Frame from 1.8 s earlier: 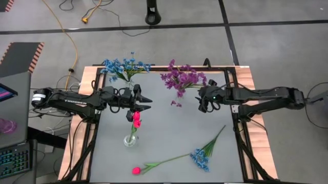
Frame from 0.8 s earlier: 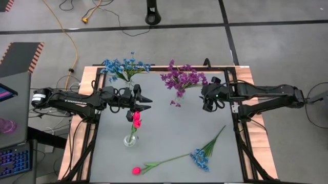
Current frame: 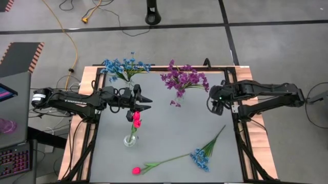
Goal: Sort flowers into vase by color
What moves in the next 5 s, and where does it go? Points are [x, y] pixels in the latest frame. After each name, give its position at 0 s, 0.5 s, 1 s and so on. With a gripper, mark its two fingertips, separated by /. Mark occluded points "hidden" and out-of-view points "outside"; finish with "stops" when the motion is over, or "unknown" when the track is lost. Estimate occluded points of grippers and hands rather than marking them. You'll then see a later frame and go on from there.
blue flower bunch: [205, 153] [205, 153] [205, 153] [205, 153] [206, 153] [204, 148] [199, 136] [194, 125] [190, 116] [183, 112] [178, 109]
robot's right gripper: [212, 102]/[215, 95] [214, 115]/[215, 108] [214, 136]/[213, 128] [213, 147]/[211, 140] [215, 148]/[213, 142] [214, 144]/[214, 143] [211, 139]/[211, 139] [204, 123]/[204, 122] [194, 119]/[194, 118] [182, 116]/[182, 116] [173, 114]/[173, 113]

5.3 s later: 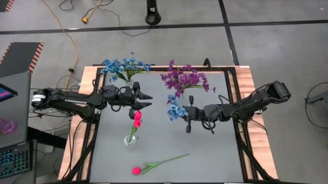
blue flower bunch: [177, 109] [176, 109] [175, 108] [175, 102] [174, 91] [174, 89] [173, 86] [173, 84] [169, 82] [153, 74] [131, 68]
robot's left gripper: [152, 98]/[152, 103] [152, 98]/[152, 102] [152, 98]/[152, 102] [151, 94]/[151, 99] [154, 91]/[153, 96] [161, 92]/[160, 97] [168, 91]/[167, 96] [167, 93]/[167, 94] [167, 93]/[167, 94] [156, 86]/[156, 86] [136, 80]/[136, 80]
robot's right gripper: [172, 113]/[173, 112] [169, 108]/[169, 107] [168, 113]/[168, 112] [166, 106]/[166, 105] [165, 96]/[166, 95] [165, 91]/[166, 90] [165, 91]/[166, 90] [165, 91]/[165, 90] [165, 92]/[166, 89] stops

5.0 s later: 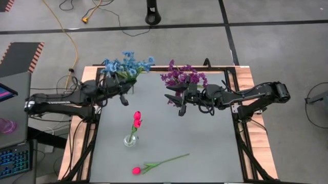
blue flower bunch: [131, 68] [120, 72] [117, 70] [122, 66] [122, 64] [122, 64] [122, 67] [122, 70] [121, 72] stops
robot's left gripper: [136, 80]/[136, 80] [130, 78]/[130, 78] [126, 73]/[126, 73] [128, 70]/[128, 70] [130, 70]/[130, 70] [129, 70]/[129, 71] [129, 71]/[130, 72] [128, 73]/[133, 76] [124, 75]/[129, 79] [122, 78]/[126, 82] [120, 83]/[124, 87]

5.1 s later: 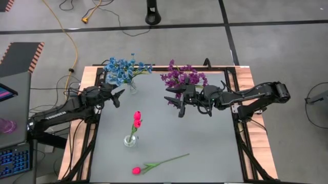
robot's left gripper: [121, 85]/[124, 89] [125, 96]/[126, 101] [127, 104]/[127, 109] [130, 107]/[129, 113] [134, 108]/[134, 114] stops
robot's right gripper: [164, 97]/[166, 90] [165, 105]/[166, 97] [167, 118]/[167, 109] [171, 134]/[169, 125] [174, 153]/[172, 145] [172, 162]/[170, 154] [174, 164]/[171, 157] [177, 162]/[175, 155] [177, 159]/[176, 155] [176, 158]/[175, 157] [175, 157]/[174, 157]

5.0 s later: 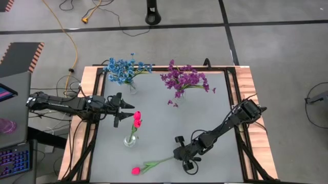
pink tulip: [152, 165] [148, 166] [143, 165] [139, 162] [131, 163] [119, 162] [113, 149] [112, 137] [110, 128] [110, 125] [111, 124]
robot's left gripper: [134, 108]/[134, 114] [134, 108]/[134, 114] [134, 106]/[133, 113] [128, 103]/[127, 109] [127, 102]/[126, 109] [125, 99]/[125, 107] [124, 98]/[123, 105] [123, 102]/[121, 110] [126, 111]/[122, 119] [128, 116]/[125, 125] [130, 122]/[127, 131]
robot's right gripper: [175, 157]/[174, 157] [171, 159]/[171, 158] [168, 158]/[168, 158] [164, 154]/[164, 154] [158, 153]/[158, 153] [150, 152]/[150, 152] [142, 146]/[142, 146] [140, 131]/[140, 131] [140, 129]/[140, 129] stops

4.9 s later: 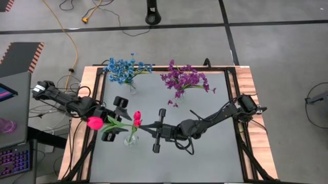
pink tulip: [111, 124] [111, 123] [111, 121] [112, 119] [110, 118] [109, 119] [104, 113] [99, 111] [109, 117] [118, 119] [120, 120]
robot's left gripper: [131, 121]/[128, 130] [128, 123]/[125, 129] [125, 122]/[123, 128] [125, 122]/[123, 128] [127, 120]/[125, 126] [126, 122]/[126, 123] [120, 119]/[120, 119] [108, 118]/[108, 118] [116, 125]/[116, 125] [123, 127]/[123, 127] [125, 128]/[125, 129]
robot's right gripper: [139, 127]/[139, 126] [139, 126]/[139, 126] [139, 126]/[139, 126] [139, 122]/[139, 122] [139, 122]/[139, 122] [139, 123]/[139, 121] [141, 126]/[143, 120] [156, 126]/[158, 120] stops

